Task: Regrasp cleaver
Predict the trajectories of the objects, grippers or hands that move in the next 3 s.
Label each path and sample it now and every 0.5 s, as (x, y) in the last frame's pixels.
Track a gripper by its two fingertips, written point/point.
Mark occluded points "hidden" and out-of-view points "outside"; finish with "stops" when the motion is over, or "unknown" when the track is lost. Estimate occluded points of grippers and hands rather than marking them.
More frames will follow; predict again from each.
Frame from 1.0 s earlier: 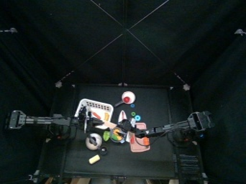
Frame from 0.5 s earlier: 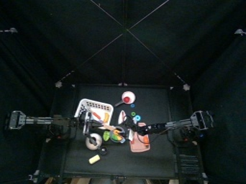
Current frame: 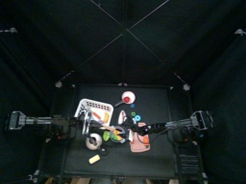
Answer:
toy cleaver with pink blade: (111, 129) (110, 128) (111, 126) (114, 124) (121, 125) (125, 126) (129, 126)
left gripper: (103, 125)/(103, 127) (103, 125)/(102, 127) (103, 123)/(103, 125) (105, 122)/(104, 124) (112, 124)/(112, 125) (118, 125)/(117, 126) (121, 125)/(121, 127)
right gripper: (115, 128)/(115, 134) (117, 126)/(120, 132) (123, 125)/(127, 130) (127, 124)/(128, 131) (133, 123)/(133, 132) (136, 123)/(137, 131) (136, 125)/(138, 130)

